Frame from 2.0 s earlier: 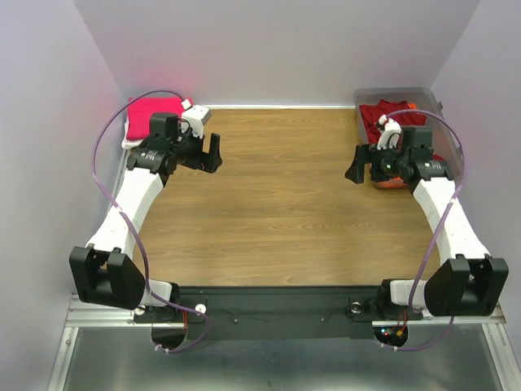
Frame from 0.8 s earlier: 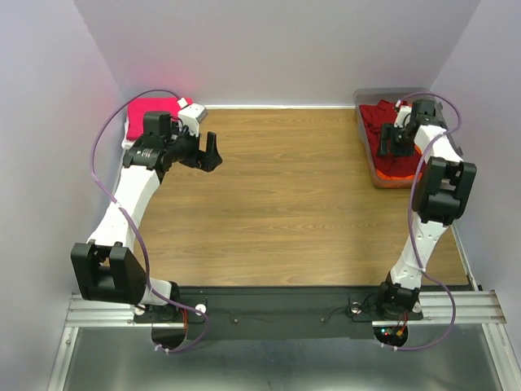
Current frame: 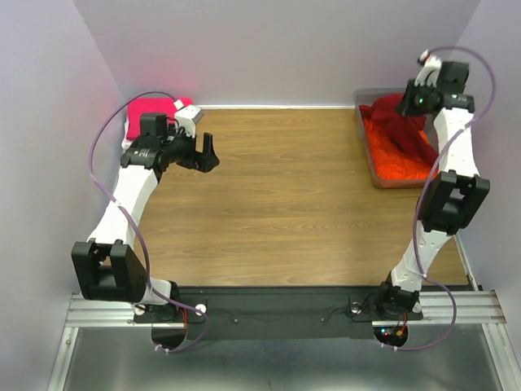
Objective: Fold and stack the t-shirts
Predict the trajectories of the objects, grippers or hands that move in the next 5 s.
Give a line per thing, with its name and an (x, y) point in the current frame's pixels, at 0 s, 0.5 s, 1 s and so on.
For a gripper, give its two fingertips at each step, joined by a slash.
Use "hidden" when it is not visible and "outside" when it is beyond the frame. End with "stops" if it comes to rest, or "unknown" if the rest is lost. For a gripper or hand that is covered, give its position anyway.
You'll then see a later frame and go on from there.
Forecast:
dark red t-shirt: (403, 126) (363, 94) (295, 150) (281, 150) (298, 157) (305, 162) (290, 167) (284, 191) (283, 195) (276, 196) (257, 198)
robot's left gripper: (197, 153)/(218, 161) (169, 145)/(189, 147) (169, 138)/(190, 144) (194, 174)/(209, 180) (237, 184)/(254, 193) (261, 166)/(262, 167) (237, 160)/(237, 160) (217, 178)/(233, 192) (228, 204)/(244, 220) (230, 205)/(230, 205) (204, 197)/(204, 197)
robot's right gripper: (397, 109)/(397, 109) (365, 40)/(365, 40) (296, 92)/(296, 92) (280, 97)/(280, 97) (321, 121)/(321, 121) (330, 128)/(330, 128) (326, 133)/(326, 133) (312, 167)/(330, 161) (300, 190)/(315, 184) (299, 180)/(300, 180) (325, 177)/(325, 177)

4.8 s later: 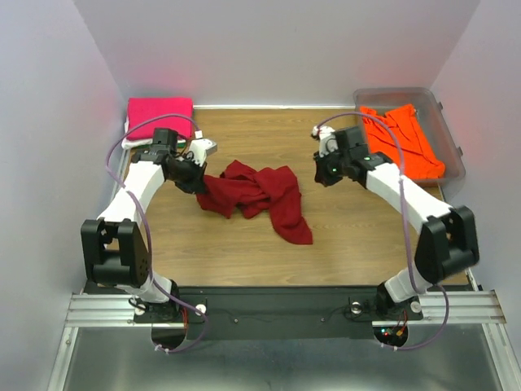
dark red t-shirt: (259, 197) (254, 199) (254, 199) (254, 201) (254, 204) (254, 204) (254, 204) (253, 206) (252, 209) stops
robot's left gripper: (205, 191)/(205, 191) (204, 194)/(204, 194) (206, 193)/(207, 193) (204, 192)/(205, 193) (199, 199)/(199, 199) (193, 186)/(210, 199) (222, 211)/(236, 224) (220, 215)/(220, 215) (245, 229)/(247, 234) (206, 209)/(214, 220) (201, 224)/(201, 224)
robot's right gripper: (316, 179)/(316, 179) (305, 181)/(313, 177) (250, 176)/(261, 168) (270, 192)/(276, 186) (310, 171)/(310, 171) (284, 184)/(289, 181) (269, 202)/(275, 200) (285, 205)/(285, 205) (294, 199)/(308, 187) (278, 213)/(283, 203) (253, 245)/(256, 233)

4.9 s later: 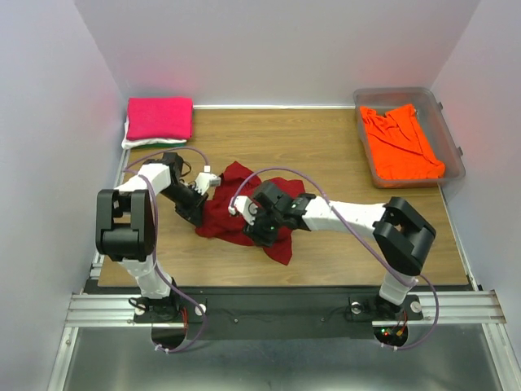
robot's left gripper: (201, 225)/(201, 225) (202, 220)/(202, 220) (203, 211)/(203, 211) (191, 188)/(198, 188) (175, 213)/(184, 231) (212, 226)/(212, 247) (220, 238)/(221, 249) (222, 238)/(222, 240) (216, 235)/(216, 235) (187, 235)/(187, 235) (174, 232)/(174, 232)
robot's right gripper: (254, 244)/(257, 233) (230, 239)/(233, 227) (227, 239)/(227, 237) (233, 247)/(233, 247) (229, 240)/(234, 227) (271, 194)/(281, 186) (271, 205)/(280, 200) (267, 207)/(277, 201) (278, 209)/(278, 209) (322, 204)/(322, 204) (362, 224)/(365, 221)

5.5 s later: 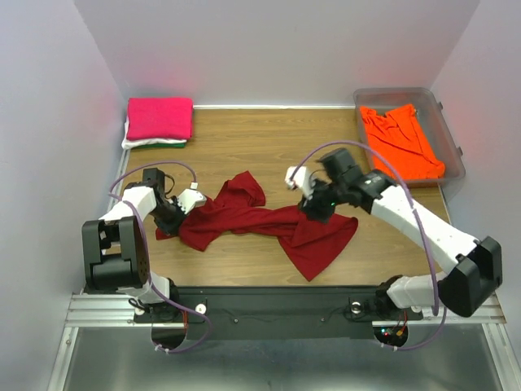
dark red t-shirt: (260, 223) (260, 223) (260, 223) (258, 224) (257, 224) (257, 224) (257, 224) (257, 224) (273, 215) (277, 186) (260, 147)
robot's left gripper: (176, 233)/(176, 233) (176, 234)/(176, 234) (176, 234)/(176, 234) (168, 234)/(168, 234) (169, 234)/(169, 234) (170, 234)/(170, 234) (170, 234)/(170, 234) (170, 234)/(170, 234) (166, 201)/(166, 201) (144, 157)/(144, 157) (104, 90)/(104, 90)
robot's right gripper: (309, 216)/(314, 199) (298, 250)/(296, 231) (312, 230)/(312, 230) (341, 207)/(341, 207) (330, 213)/(334, 211) (329, 187)/(339, 177) (318, 212)/(323, 199) (330, 217)/(331, 211) (357, 177)/(357, 177) (383, 143)/(383, 143) (407, 74)/(407, 74)

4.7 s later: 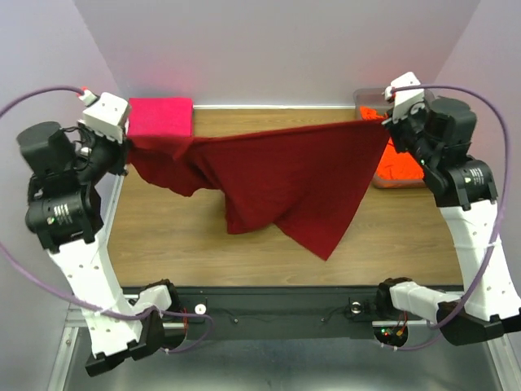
dark red t-shirt: (275, 173) (252, 134) (259, 119) (277, 195) (283, 237) (270, 241) (257, 231) (254, 222) (256, 227) (259, 235) (259, 236)
robot's left gripper: (130, 136)/(130, 136) (93, 79)/(93, 79) (70, 84)/(70, 84) (38, 185)/(38, 185) (145, 181)/(145, 181) (167, 206)/(167, 206) (158, 168)/(158, 168) (156, 161)/(156, 161) (163, 184)/(163, 184) (180, 226)/(181, 227) (166, 206)/(176, 210)
robot's right gripper: (400, 119)/(400, 119) (408, 55)/(408, 55) (458, 34)/(458, 34) outside (375, 100)/(375, 100) (333, 159)/(333, 159) (326, 132)/(326, 132) (326, 127)/(326, 127) (337, 132)/(337, 132) (345, 153)/(346, 153) (350, 145)/(358, 135)

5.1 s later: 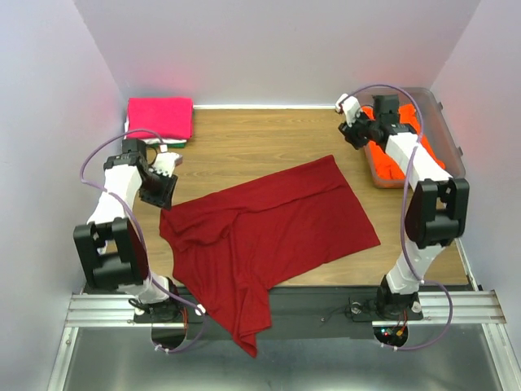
dark red t-shirt: (259, 236) (259, 236) (254, 218) stops
robot's left gripper: (164, 205)/(171, 208) (173, 209)/(173, 209) (170, 173)/(176, 175) (168, 188)/(178, 191) (173, 204)/(182, 206) (175, 204)/(184, 205) (176, 206)/(185, 207) (177, 207)/(185, 209) (177, 207)/(185, 209) (174, 210)/(180, 211) (169, 210)/(177, 211)
robot's right gripper: (345, 139)/(351, 131) (324, 168)/(327, 164) (327, 156)/(334, 151) (274, 145)/(282, 142) (232, 195)/(240, 195) (219, 199)/(225, 200) (214, 210)/(221, 211) (215, 207)/(220, 208) (216, 202)/(217, 202) (215, 208)/(215, 208) (222, 206)/(222, 206)

